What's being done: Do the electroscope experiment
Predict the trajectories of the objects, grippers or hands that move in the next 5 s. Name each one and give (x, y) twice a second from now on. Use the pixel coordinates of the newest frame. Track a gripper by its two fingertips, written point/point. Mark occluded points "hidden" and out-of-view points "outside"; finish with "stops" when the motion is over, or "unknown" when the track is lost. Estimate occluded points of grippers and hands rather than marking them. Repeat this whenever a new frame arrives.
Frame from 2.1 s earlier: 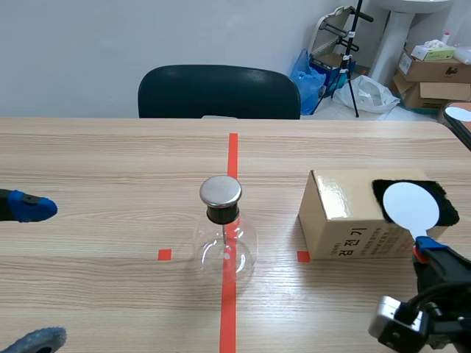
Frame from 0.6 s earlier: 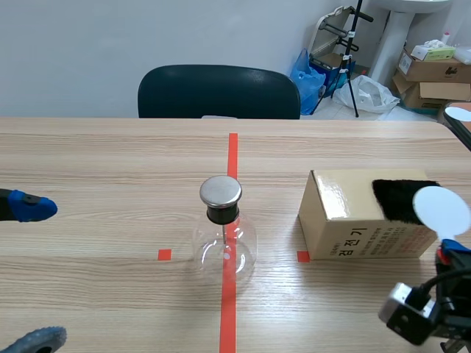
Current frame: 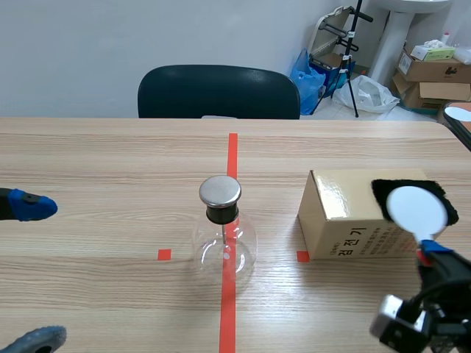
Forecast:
white round plastic paddle: (417, 212) (440, 215) (432, 214) (424, 212) (419, 203) (404, 164) (362, 155) (327, 155) (309, 158) (301, 163) (294, 167)
robot's left gripper: (55, 217)/(59, 328) (55, 217)/(59, 328) (54, 217)/(58, 328) (54, 217)/(58, 328) (54, 217)/(58, 328) (54, 217)/(59, 328) (61, 221)/(83, 315) (134, 252)/(151, 291) (180, 259)/(180, 259) (181, 255)/(181, 255) (181, 254)/(181, 254)
robot's right gripper: (422, 254)/(422, 253) (439, 256)/(440, 255) (435, 254)/(436, 253) (426, 254)/(426, 253) (424, 252)/(424, 251) (415, 191)/(415, 190) (364, 192)/(365, 191) (331, 196)/(331, 195) (308, 193)/(308, 192) (303, 200)/(303, 199) (299, 204)/(300, 203)

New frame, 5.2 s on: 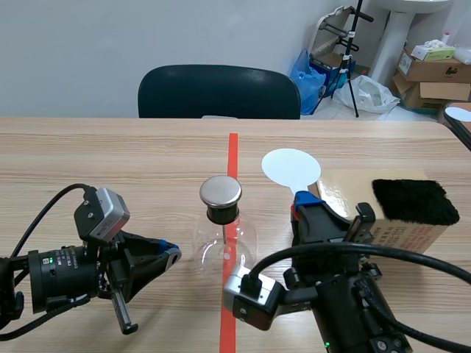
white round plastic paddle: (291, 169) (291, 169) (291, 169) (292, 169) (292, 169) (292, 169) (292, 169) (257, 175) (240, 180) (228, 184) (228, 185)
robot's right gripper: (299, 205)/(300, 204) (299, 204)/(300, 203) (299, 204)/(300, 203) (299, 204)/(300, 203) (300, 204)/(300, 203) (300, 204)/(301, 203) (300, 204)/(301, 203) (272, 210)/(272, 209) (237, 225)/(237, 224) (237, 225)/(237, 224) (241, 222)/(241, 222)

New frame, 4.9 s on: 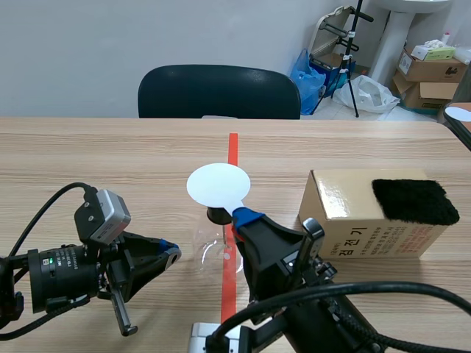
white round plastic paddle: (219, 187) (263, 179) (307, 171) (323, 168) (281, 172) (244, 178) (227, 184) (227, 184) (242, 179) (298, 170) (317, 168)
robot's right gripper: (237, 224)/(237, 223) (275, 209)/(275, 209) (320, 202)/(320, 201) (333, 202)/(334, 201) (289, 206)/(289, 205) (243, 221)/(243, 221) (243, 221)/(244, 220) (243, 221)/(244, 220) (260, 214)/(260, 213) (308, 203)/(309, 202) (338, 202)/(338, 201)

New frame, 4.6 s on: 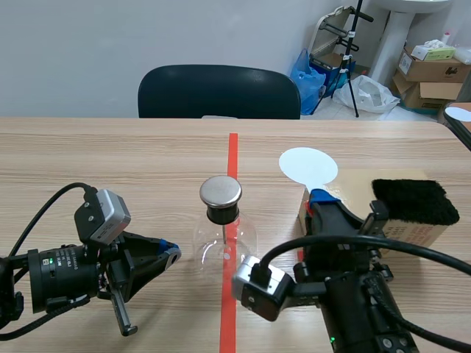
white round plastic paddle: (309, 168) (319, 168) (329, 169) (339, 169) (339, 169) (339, 169) (339, 169) (339, 169) (339, 169) (328, 168) (314, 168)
robot's right gripper: (316, 203)/(316, 202) (341, 202)/(341, 201) (340, 202)/(341, 201) (340, 202)/(341, 201) (340, 202)/(341, 201) (340, 202)/(341, 201) (340, 202)/(341, 201) (340, 202)/(341, 201) (340, 202)/(341, 201) (340, 202)/(341, 201) (319, 202)/(319, 201)

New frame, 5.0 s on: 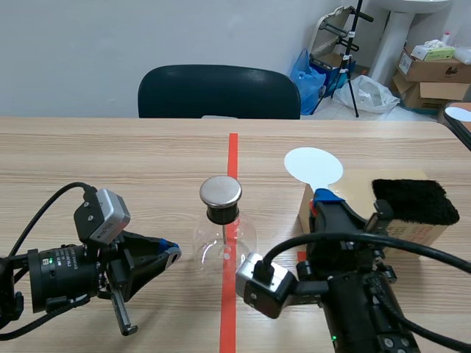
white round plastic paddle: (314, 168) (244, 178) (224, 185) (224, 185) (224, 185) (224, 185) (224, 185) (224, 185) (224, 185) (229, 184) (242, 179)
robot's right gripper: (319, 202)/(319, 201) (259, 215)/(259, 214) (241, 223)/(241, 222) stops

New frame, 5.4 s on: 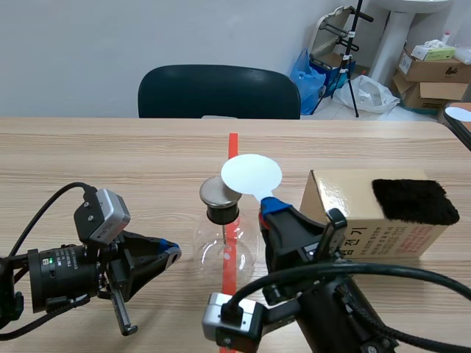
white round plastic paddle: (252, 176) (307, 169) (328, 168) (311, 171) (270, 178) (228, 185) (220, 187) (253, 180) (294, 171) (327, 168) (322, 168)
robot's right gripper: (265, 212)/(266, 211) (315, 203)/(315, 202) (335, 202)/(336, 201) (311, 203)/(312, 202) (261, 214)/(261, 213) (238, 224)/(238, 223) (238, 224)/(238, 223) (253, 217)/(253, 216) (300, 204)/(300, 203) (333, 202)/(333, 201) (333, 202)/(333, 201)

